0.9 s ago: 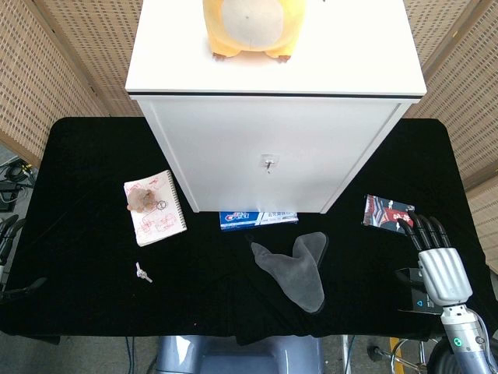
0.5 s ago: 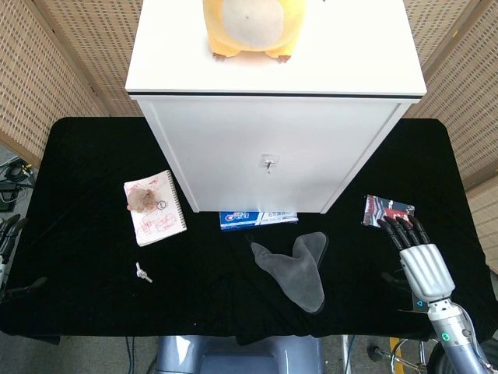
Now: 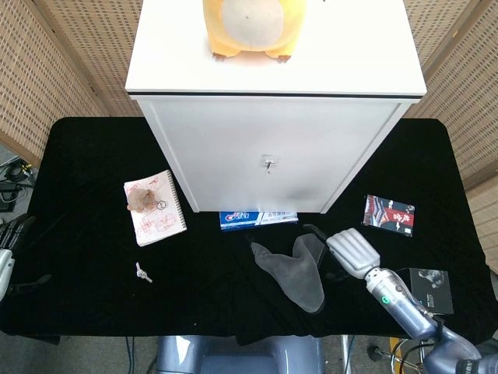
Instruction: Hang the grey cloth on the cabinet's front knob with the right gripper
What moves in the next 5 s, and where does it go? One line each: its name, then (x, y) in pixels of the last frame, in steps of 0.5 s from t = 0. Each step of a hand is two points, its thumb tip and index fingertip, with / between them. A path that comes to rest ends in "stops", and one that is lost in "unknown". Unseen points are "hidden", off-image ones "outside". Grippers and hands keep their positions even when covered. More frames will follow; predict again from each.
grey cloth: (295, 269) (295, 269) (295, 269) (296, 269) (298, 269) (296, 266) (288, 257) (280, 234) (268, 226) (259, 223) (260, 224)
left robot hand: (51, 276)/(34, 217) (51, 274)/(36, 216) (51, 274)/(36, 216) (51, 273)/(36, 216) (52, 274)/(37, 216) (53, 275)/(39, 217) (55, 277)/(43, 219) stops
right robot hand: (327, 276)/(303, 227) (288, 278)/(266, 235) (278, 281)/(253, 241) (280, 281)/(262, 250) (287, 275)/(277, 254) (282, 268)/(275, 251) (284, 260)/(280, 240) (290, 237)/(293, 220) (280, 230)/(287, 212) (267, 224)/(277, 206) (268, 225)/(277, 206)

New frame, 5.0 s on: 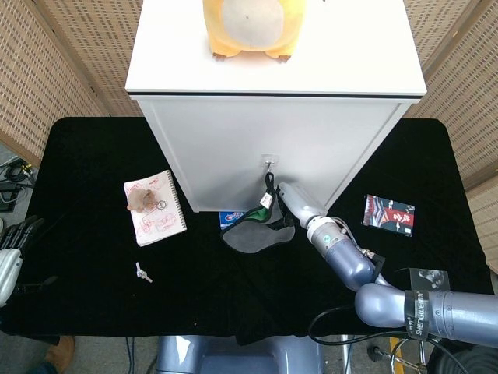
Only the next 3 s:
right robot hand: (268, 225)/(277, 206) (268, 224)/(278, 206) (273, 223)/(282, 204) (270, 232)/(272, 199) (283, 240)/(281, 206) (318, 252)/(312, 223) (353, 259)/(345, 227)

